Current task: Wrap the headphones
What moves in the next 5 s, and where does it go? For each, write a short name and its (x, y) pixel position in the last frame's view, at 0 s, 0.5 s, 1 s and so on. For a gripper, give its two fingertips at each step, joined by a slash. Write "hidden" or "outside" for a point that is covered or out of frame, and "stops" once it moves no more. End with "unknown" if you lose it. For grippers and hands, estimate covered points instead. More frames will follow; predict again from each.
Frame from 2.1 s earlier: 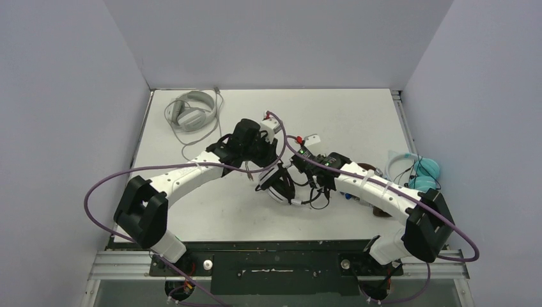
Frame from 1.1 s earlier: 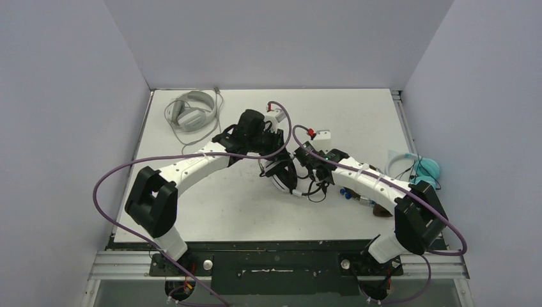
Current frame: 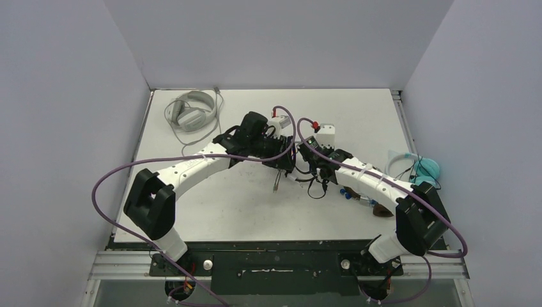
black and white headphones: (287, 159) (286, 153) (284, 147) (280, 149) (291, 135) (325, 118) (350, 111) (367, 107) (372, 107) stops
robot's left gripper: (289, 167)/(292, 168) (282, 181)/(288, 183) (269, 182)/(280, 188) (228, 160)/(249, 160) (213, 172)/(235, 167) (214, 172)/(236, 168) (217, 174)/(239, 171) (222, 174)/(243, 171) (223, 170)/(244, 167) (224, 166)/(245, 163) (226, 164)/(247, 161)
robot's right gripper: (321, 164)/(324, 164) (323, 162)/(326, 163) (319, 155)/(323, 155) (308, 160)/(311, 160) (305, 155)/(308, 156) (341, 137)/(343, 139) (362, 133)/(364, 135) (377, 131)/(378, 133) (375, 122)/(385, 135) (372, 116)/(390, 135) (293, 141)/(319, 148)

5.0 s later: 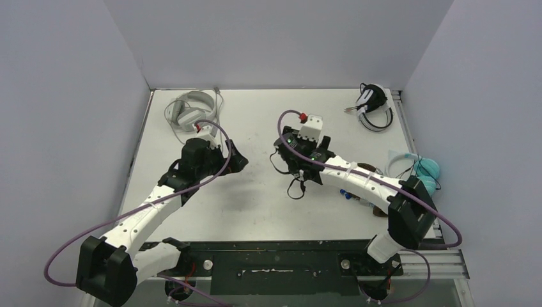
robot's left gripper: (226, 164)/(247, 161) (230, 166)/(251, 163) (240, 170)/(261, 168) (241, 169)/(262, 168) (239, 167)/(260, 166) (219, 149)/(243, 153) (201, 150)/(227, 152) (173, 166)/(198, 162) (178, 165)/(202, 162) (177, 159)/(201, 156) (177, 160)/(201, 156)
robot's right gripper: (291, 143)/(317, 150) (303, 163)/(329, 168) (367, 167)/(386, 185) (387, 169)/(402, 189) (356, 157)/(380, 171) (356, 150)/(381, 157) (355, 146)/(381, 152) (359, 156)/(384, 162) (354, 157)/(379, 161) stops

